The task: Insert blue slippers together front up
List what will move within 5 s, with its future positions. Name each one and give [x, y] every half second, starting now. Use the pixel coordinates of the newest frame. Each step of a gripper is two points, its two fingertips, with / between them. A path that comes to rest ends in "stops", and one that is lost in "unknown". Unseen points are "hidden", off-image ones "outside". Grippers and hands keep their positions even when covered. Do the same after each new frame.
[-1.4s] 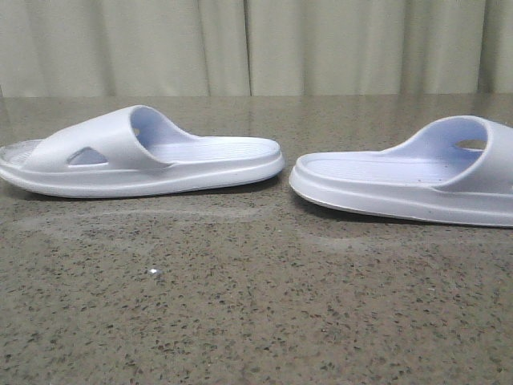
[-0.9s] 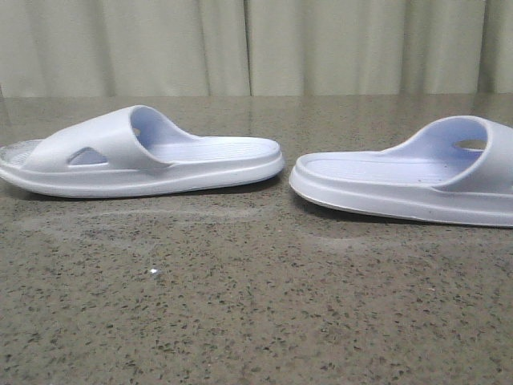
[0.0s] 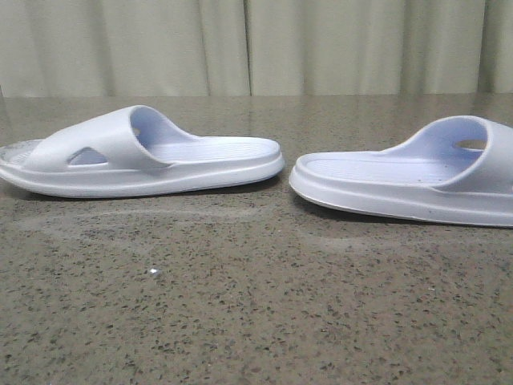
pale blue slipper: [139, 158] [139, 158] [139, 158] [139, 158] [139, 158] [139, 158] [139, 158] [139, 158] [140, 157] [149, 149] [150, 106]
left gripper: outside outside outside outside outside outside outside [32, 120]/[2, 181] [58, 118]/[26, 183] [51, 131]/[41, 162] outside

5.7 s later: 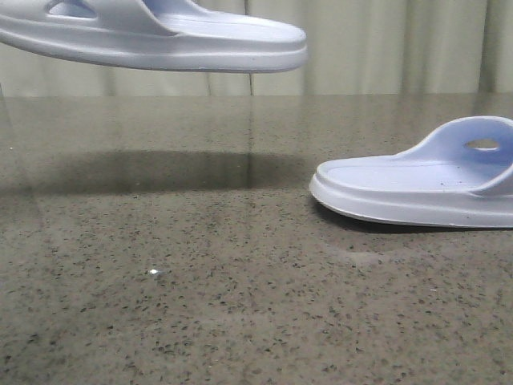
pale blue slipper: [147, 34] [147, 35] [147, 36] [149, 35] [150, 34] [150, 33] [151, 32] [153, 30] [159, 21] [167, 30] [165, 37]
pale blue slipper: [436, 180] [436, 180] [436, 180] [434, 180] [428, 168] [422, 153] [411, 121] hidden hidden [381, 0] [356, 6]

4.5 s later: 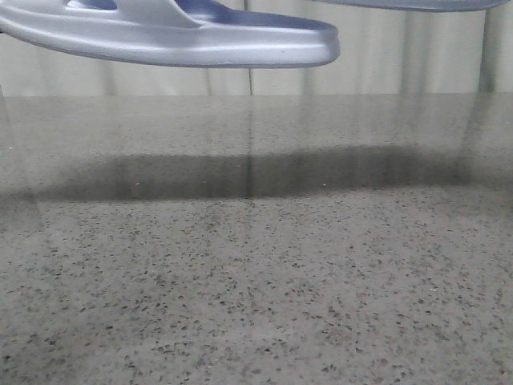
pale blue slipper: [167, 30] [165, 37] [164, 43] [163, 47] [165, 48] [163, 52] [155, 66] [180, 50] [229, 29] [188, 63] [184, 123]
pale blue slipper: [381, 0] [356, 6] [330, 13] [309, 17] [301, 16] [290, 23] [277, 50] [304, 30] [344, 4] [335, 33] [311, 93]
left gripper: outside outside outside outside outside [34, 0]/[24, 12] [39, 0]/[28, 10] [50, 0]/[40, 9] [63, 0]/[50, 8] [60, 14]/[47, 40] [79, 75]/[66, 103]
right gripper: outside outside outside [440, 3]/[451, 23] [429, 2]/[440, 22] [410, 11]/[423, 31] [376, 43]/[396, 72] [381, 12]/[419, 80] outside outside outside

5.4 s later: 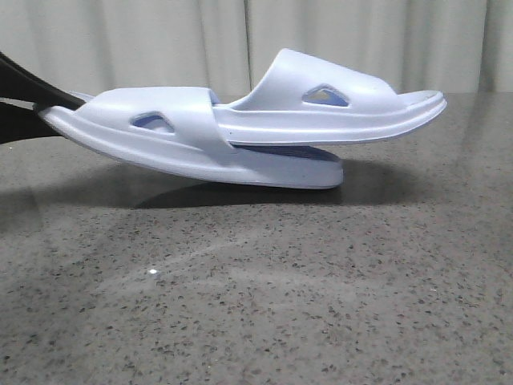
pale blue slipper: [189, 141] [184, 155] [183, 166] stops
pale blue slipper: [306, 107] [301, 122] [293, 124] stops
left gripper: [87, 104]/[74, 131] [94, 89]/[64, 152] [87, 100]/[50, 166] [49, 34]/[0, 104] outside outside outside outside outside outside outside

